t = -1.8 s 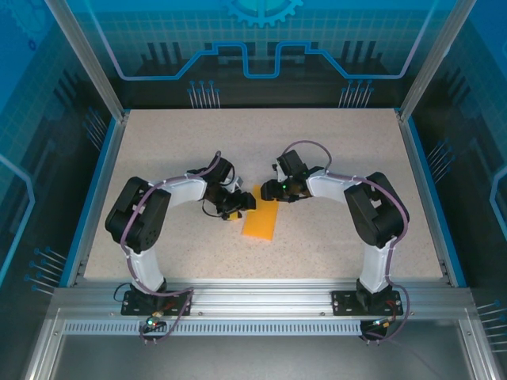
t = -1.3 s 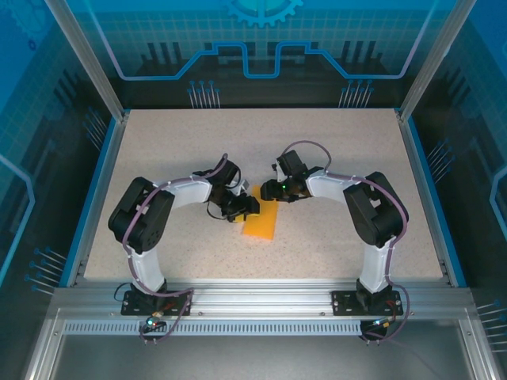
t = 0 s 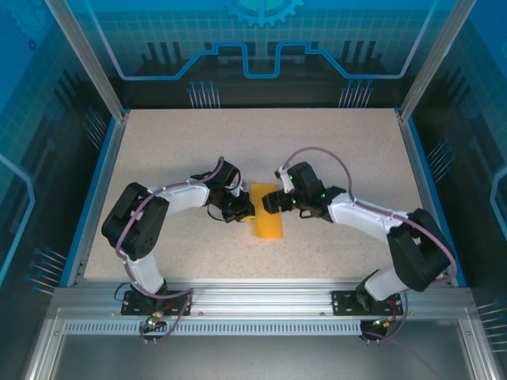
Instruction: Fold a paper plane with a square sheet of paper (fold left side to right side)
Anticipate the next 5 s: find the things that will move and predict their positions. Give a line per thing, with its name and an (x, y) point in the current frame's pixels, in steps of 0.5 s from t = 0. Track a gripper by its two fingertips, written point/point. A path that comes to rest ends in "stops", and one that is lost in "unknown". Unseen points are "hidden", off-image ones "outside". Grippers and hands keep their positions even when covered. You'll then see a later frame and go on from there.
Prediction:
robot's left gripper: (254, 218)/(254, 218) (254, 217)/(255, 217) (253, 217)/(254, 217) (253, 217)/(254, 217) (246, 220)/(255, 216) (246, 194)/(254, 192) (260, 191)/(265, 190) (266, 201)/(270, 200) stops
robot's right gripper: (266, 201)/(285, 194) (256, 246)/(273, 226) (250, 241)/(264, 222) (255, 233)/(258, 229) (256, 231)/(256, 231) (258, 233)/(258, 233) (258, 233)/(258, 233) (258, 233)/(258, 233) (263, 229)/(263, 229) (269, 223)/(269, 223) (271, 222)/(271, 222)

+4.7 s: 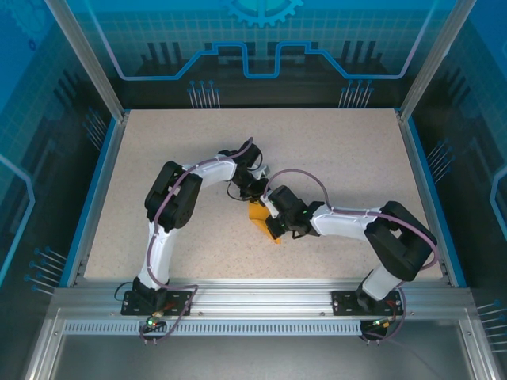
robot's left gripper: (267, 204)/(269, 203) (267, 204)/(269, 203) (267, 204)/(270, 203) (267, 204)/(270, 203) (267, 204)/(270, 203) (267, 204)/(270, 203) (266, 203)/(272, 202) (255, 191)/(264, 190) (243, 200)/(247, 198) (252, 210)/(256, 209) (258, 195)/(262, 194)

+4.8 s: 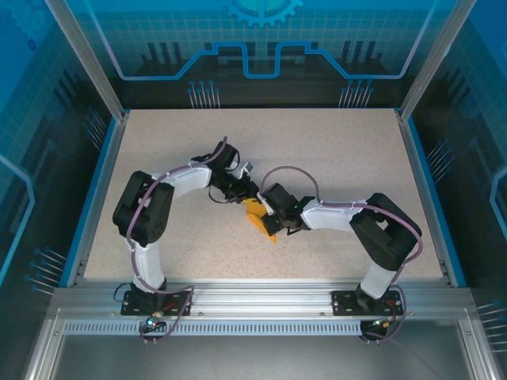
robot's left gripper: (255, 201)/(259, 199) (258, 202)/(261, 201) (258, 203)/(261, 202) (258, 203)/(261, 202) (258, 203)/(261, 202) (258, 203)/(261, 202) (258, 203)/(261, 202) (258, 203)/(261, 202) (258, 203)/(261, 202) (257, 201)/(263, 200) (246, 190)/(250, 189)

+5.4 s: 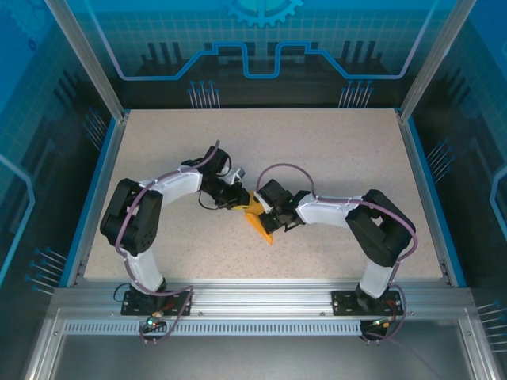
robot's left gripper: (247, 207)/(250, 206) (254, 215)/(257, 214) (252, 220)/(255, 220) stops
robot's right gripper: (267, 222)/(267, 222) (267, 222)/(267, 222) (267, 222)/(267, 222) (267, 222)/(267, 222) (270, 217)/(275, 215) (262, 229)/(262, 229) (257, 232)/(257, 232) (260, 232)/(260, 232) (262, 234)/(262, 234) (265, 236)/(265, 236) (272, 242)/(272, 242)

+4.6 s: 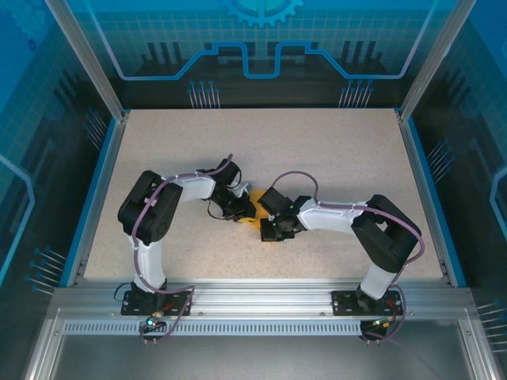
robot's left gripper: (252, 221)/(255, 220) (252, 221)/(255, 220) (252, 221)/(255, 220) (252, 221)/(256, 220) (252, 210)/(256, 209) (259, 229)/(261, 229) (260, 230)/(262, 230) (259, 231)/(261, 231) (257, 230)/(260, 230) (248, 217)/(250, 217) (242, 211)/(247, 211)

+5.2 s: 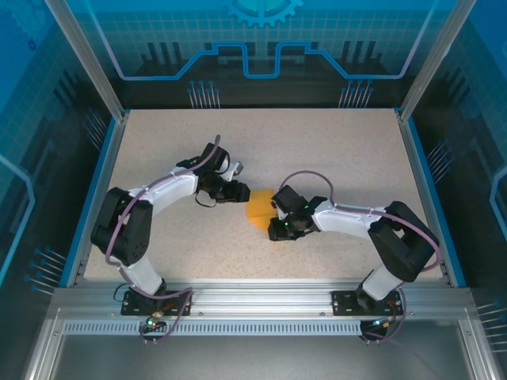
robot's left gripper: (238, 200)/(248, 200) (233, 218)/(245, 213) (240, 216)/(252, 210) (244, 217)/(256, 211) (249, 213)/(258, 208) (253, 208)/(259, 204) (255, 207)/(259, 204) (250, 210)/(258, 205) (238, 200)/(249, 192) (240, 211)/(247, 206) (246, 218)/(254, 213)
robot's right gripper: (273, 236)/(277, 236) (274, 220)/(286, 216) (274, 218)/(290, 214) (271, 228)/(288, 224) (270, 235)/(285, 230) (263, 232)/(278, 222) (265, 226)/(276, 219) (269, 225)/(273, 222) (265, 228)/(266, 227) (263, 232)/(264, 231) (263, 233)/(263, 233)

